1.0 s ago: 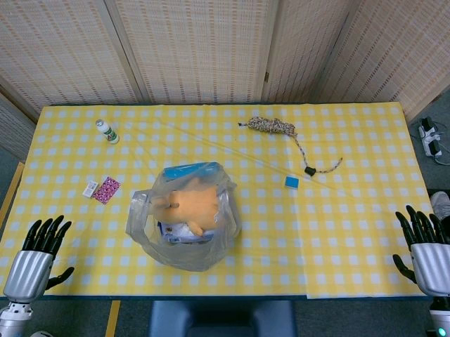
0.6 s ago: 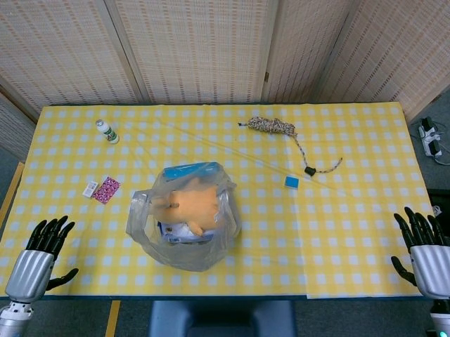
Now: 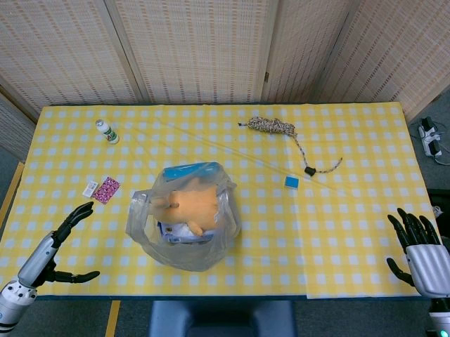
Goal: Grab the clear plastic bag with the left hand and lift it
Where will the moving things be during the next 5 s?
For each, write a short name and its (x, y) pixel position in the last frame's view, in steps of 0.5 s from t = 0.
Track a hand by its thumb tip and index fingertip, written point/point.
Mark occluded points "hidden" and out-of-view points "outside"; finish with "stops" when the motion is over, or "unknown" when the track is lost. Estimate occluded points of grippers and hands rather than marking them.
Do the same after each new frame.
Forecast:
clear plastic bag with items inside: (186, 216) (186, 216) (185, 216) (187, 217) (191, 218) (194, 218) (196, 218) stops
left robot hand: (99, 273)/(93, 203) (115, 274)/(131, 199) (134, 267)/(150, 197) (146, 270)/(166, 199) (158, 271)/(183, 200) (169, 272)/(198, 201) (181, 267)/(210, 202) (192, 270)/(229, 208) (203, 268)/(243, 206) (211, 270)/(251, 209) (212, 272)/(257, 210)

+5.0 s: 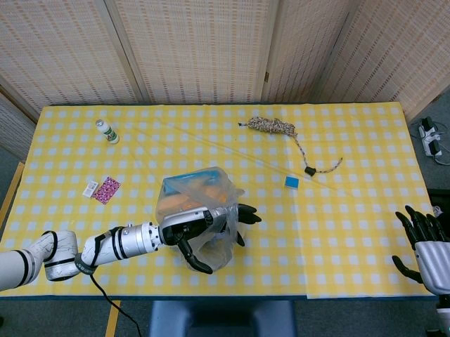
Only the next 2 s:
clear plastic bag with items inside: (199, 220) (202, 224) (202, 217) (200, 209) (205, 193)
left robot hand: (212, 272)/(257, 210) (205, 272)/(250, 231) (202, 214)/(229, 203) (200, 174)/(227, 177) (186, 124)/(219, 124)

